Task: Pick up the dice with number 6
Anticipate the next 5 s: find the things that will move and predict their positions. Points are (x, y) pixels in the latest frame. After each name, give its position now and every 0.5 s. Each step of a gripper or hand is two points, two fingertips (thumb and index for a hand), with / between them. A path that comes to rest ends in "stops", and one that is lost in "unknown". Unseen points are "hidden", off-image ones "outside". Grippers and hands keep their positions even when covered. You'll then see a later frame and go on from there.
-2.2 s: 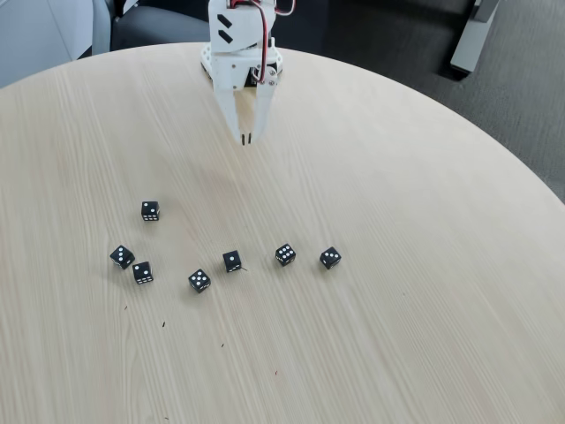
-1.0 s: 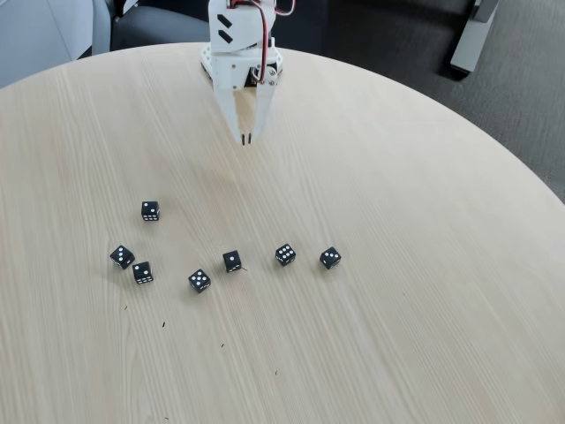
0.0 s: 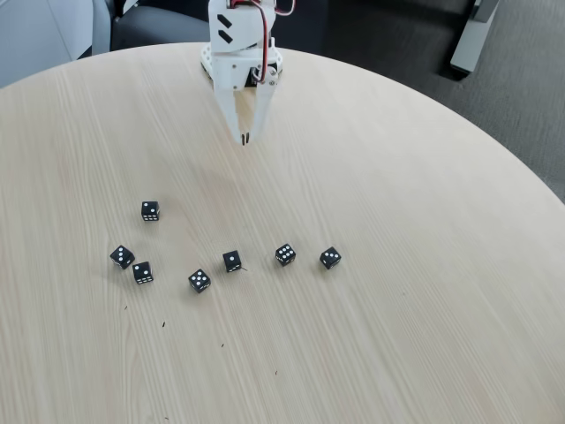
black die with white pips: (285, 254) (285, 254) (285, 254) (285, 254) (285, 254) (285, 254) (285, 254) (285, 254) (284, 258) (280, 261) (271, 258)
white robot gripper: (242, 144)/(248, 143) (242, 157)/(248, 156) (243, 171)/(248, 170) (244, 198)/(264, 204) (244, 216)/(276, 229) (260, 215)/(295, 227) (278, 215)/(315, 222) (262, 222)/(300, 232) (252, 241)/(292, 252) (251, 257)/(293, 263) (251, 258)/(282, 264)
human hand: outside outside outside outside (494, 422)/(468, 422) outside outside (465, 422)/(440, 422) (433, 422)/(409, 420) (429, 422)/(405, 420) (451, 422)/(425, 420)

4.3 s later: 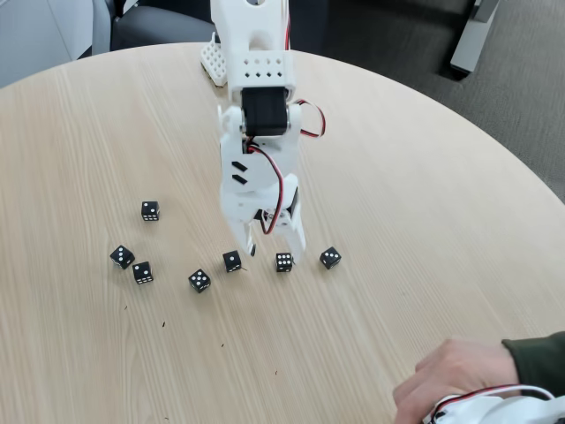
black die with white pips: (283, 262) (275, 259) (266, 256) (260, 211) (258, 133) (253, 114) (253, 124) (253, 133) (252, 139) stops
white robot gripper: (252, 256)/(297, 263) (251, 257)/(286, 264) (250, 258)/(276, 265) (250, 219)/(272, 224) (247, 143)/(271, 145) (243, 123)/(265, 121) (243, 132)/(265, 131) (243, 141)/(264, 140) (243, 147)/(264, 146) stops
human hand: (420, 421)/(397, 420) (442, 422)/(417, 420) (464, 422)/(437, 419) (477, 422)/(448, 419) outside outside outside outside outside outside outside

